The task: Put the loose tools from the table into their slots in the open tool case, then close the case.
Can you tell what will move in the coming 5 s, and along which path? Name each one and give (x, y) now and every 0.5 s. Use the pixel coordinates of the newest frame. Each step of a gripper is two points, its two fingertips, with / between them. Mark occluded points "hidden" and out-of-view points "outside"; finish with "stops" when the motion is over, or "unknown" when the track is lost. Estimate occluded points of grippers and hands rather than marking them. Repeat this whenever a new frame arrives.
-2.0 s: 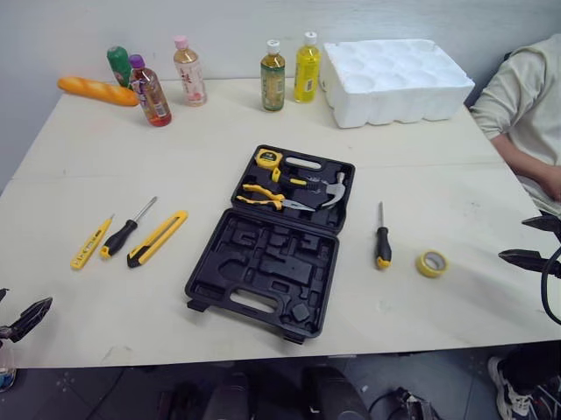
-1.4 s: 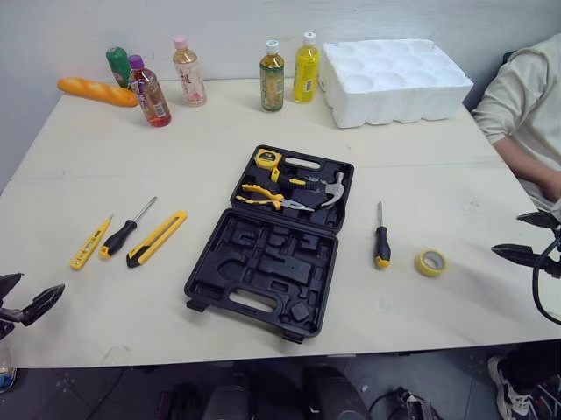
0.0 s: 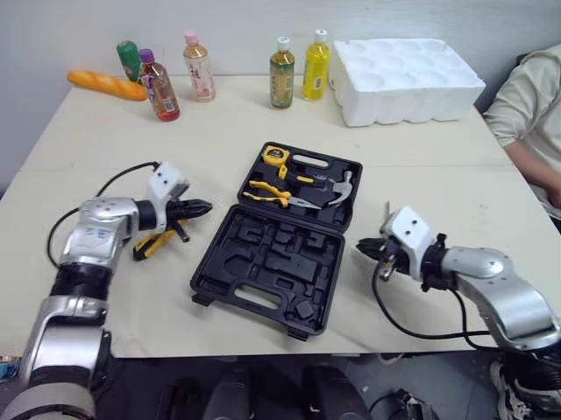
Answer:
black tool case: (280, 239) (280, 239) (288, 254) (287, 256) (288, 260) (288, 260) (288, 260) (290, 259) (292, 258) stops
black and yellow screwdriver: hidden hidden (132, 221) (131, 222) (133, 228) (131, 229) (131, 228) (135, 218) (140, 198) (159, 189) (231, 223)
left gripper: (211, 205)/(212, 208) (234, 200)/(235, 204) (231, 228)/(231, 233) (221, 238)/(221, 241) (50, 275)/(83, 289) (12, 280)/(33, 291) (60, 252)/(95, 265) (113, 221)/(139, 236) (134, 199)/(148, 213) (163, 188)/(166, 201) (227, 220)/(226, 232)
right gripper: (358, 242)/(356, 247) (344, 234)/(343, 239) (345, 232)/(345, 236) (349, 233)/(348, 237) (488, 237)/(466, 264) (526, 232)/(499, 260) (435, 208)/(419, 248) (329, 190)/(324, 241) (315, 184)/(311, 237) (310, 187)/(306, 239) (342, 218)/(332, 264)

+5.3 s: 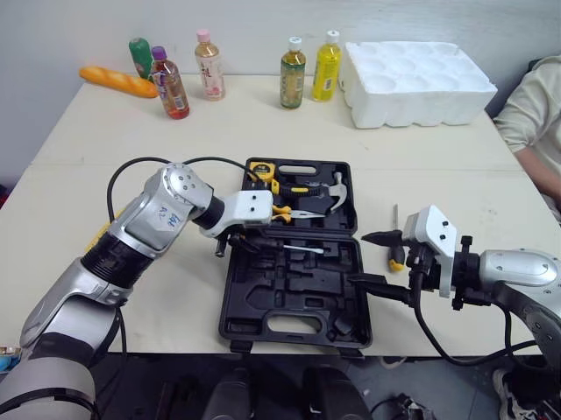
left gripper: (266, 240)/(261, 251) (273, 240)/(269, 250) (280, 233)/(277, 240) (282, 231)/(281, 236) (281, 235)/(280, 240) (270, 235)/(271, 243) (242, 232)/(248, 248) (214, 229)/(226, 253) (84, 265)/(115, 280) (86, 259)/(114, 281) (221, 222)/(226, 265)
right gripper: (360, 237)/(347, 279) (366, 234)/(350, 274) (364, 234)/(349, 274) (361, 233)/(347, 273) (361, 233)/(346, 272) (370, 234)/(355, 272) (394, 234)/(376, 270) (417, 234)/(397, 269) (495, 239)/(467, 266) (492, 239)/(459, 261) (405, 240)/(413, 250)

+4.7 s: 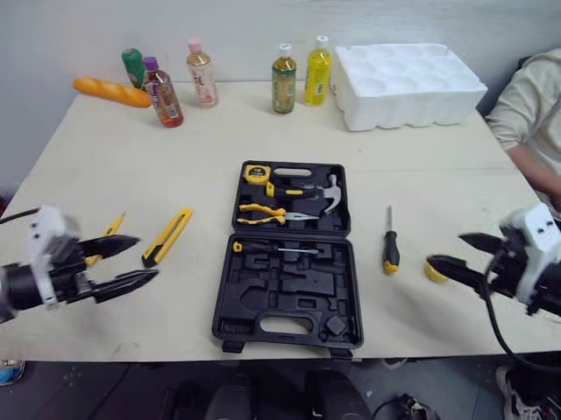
black and yellow screwdriver: (391, 244) (392, 243) (386, 234) (356, 241) (315, 265) (312, 264) stops
left gripper: (141, 239)/(160, 271) (274, 211)/(271, 262) (292, 217)/(288, 270) (262, 227)/(259, 277) (232, 243)/(231, 288) (241, 240)/(241, 286) (250, 236)/(251, 283) (256, 235)/(257, 281) (258, 237)/(257, 282) (258, 238)/(256, 282) (196, 247)/(207, 278)
right gripper: (458, 236)/(426, 259) (369, 242)/(405, 244) (369, 245)/(395, 243) (361, 246)/(370, 252) (328, 260)/(329, 278) (316, 257)/(316, 271) (303, 255)/(303, 264) (295, 255)/(294, 261) (295, 257)/(294, 262) (295, 259)/(294, 264) (359, 255)/(351, 270)

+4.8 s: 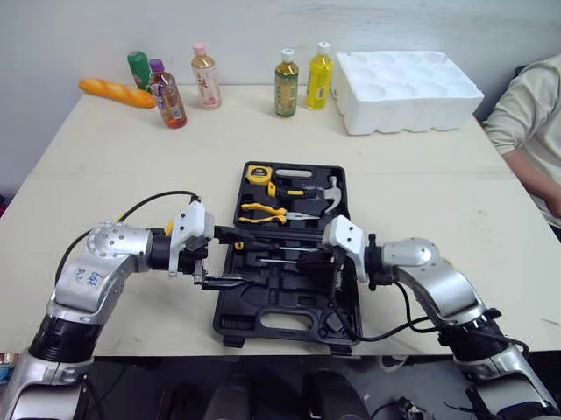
yellow voltage tester pen: (106, 236) (105, 238) (102, 240) (100, 240) (101, 237) (135, 238) (217, 246) (260, 258) (268, 268) stops
left gripper: (256, 238)/(254, 281) (106, 262)/(136, 274) (67, 270)/(102, 282) (54, 262)/(90, 275) (81, 241)/(104, 253) (129, 241)/(134, 248) (206, 243)/(207, 255) (247, 251)/(246, 265) (255, 260)/(252, 273) (254, 261)/(251, 273) (262, 249)/(259, 268)
right gripper: (297, 260)/(296, 265) (452, 249)/(434, 277) (484, 233)/(462, 262) (432, 216)/(415, 256) (309, 207)/(307, 264) (290, 215)/(292, 273) (309, 228)/(308, 282) (326, 241)/(319, 291) (333, 245)/(324, 293) stops

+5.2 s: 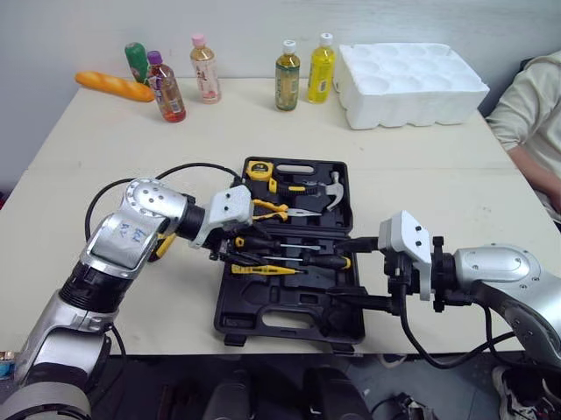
yellow utility knife: (170, 232) (174, 230) (174, 230) (173, 231) (173, 232) (171, 233) (169, 233) (188, 241) (270, 278) (286, 293) (289, 296)
left gripper: (272, 238)/(267, 263) (273, 262)/(271, 266) (273, 262)/(270, 267) (171, 231)/(189, 251) (63, 259)/(97, 270) (125, 238)/(153, 254) (158, 232)/(180, 247) (181, 239)/(190, 251) (260, 265)/(259, 288) (280, 281)/(278, 302) (286, 282)/(284, 292)
right gripper: (333, 245)/(325, 292) (337, 243)/(327, 289) (335, 245)/(324, 291) (424, 256)/(405, 289) (526, 277)/(496, 303) (461, 251)/(443, 287) (312, 217)/(306, 271) (299, 213)/(292, 265) (345, 260)/(335, 307) (350, 276)/(341, 324) (352, 277)/(343, 325)

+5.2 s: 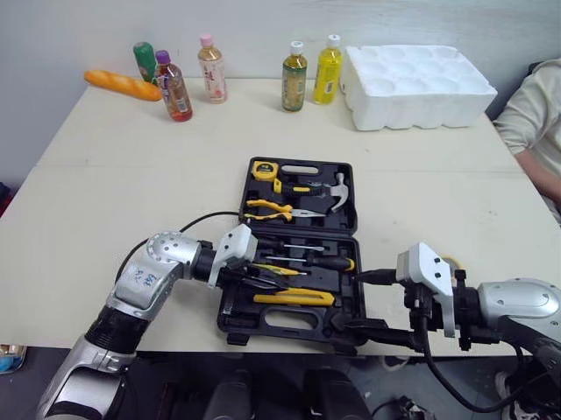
yellow tape roll: (447, 269) (447, 269) hidden hidden (444, 270) (444, 270) (443, 271) (405, 283) (347, 303) (343, 320) (340, 325)
left gripper: (288, 283)/(287, 289) (285, 292)/(282, 299) (280, 283)/(273, 297) (209, 253)/(216, 275) (183, 225)/(196, 261) (280, 224)/(277, 278) (316, 232)/(308, 288) (309, 252)/(298, 309) (295, 282)/(280, 337) (295, 285)/(277, 340) (299, 284)/(280, 339)
right gripper: (353, 277)/(344, 325) (356, 279)/(347, 325) (371, 270)/(359, 312) (462, 272)/(443, 308) (517, 267)/(499, 302) (461, 259)/(461, 301) (440, 267)/(442, 296) (404, 282)/(403, 294) (348, 303)/(349, 317) (343, 319)/(342, 337) (327, 313)/(325, 329)

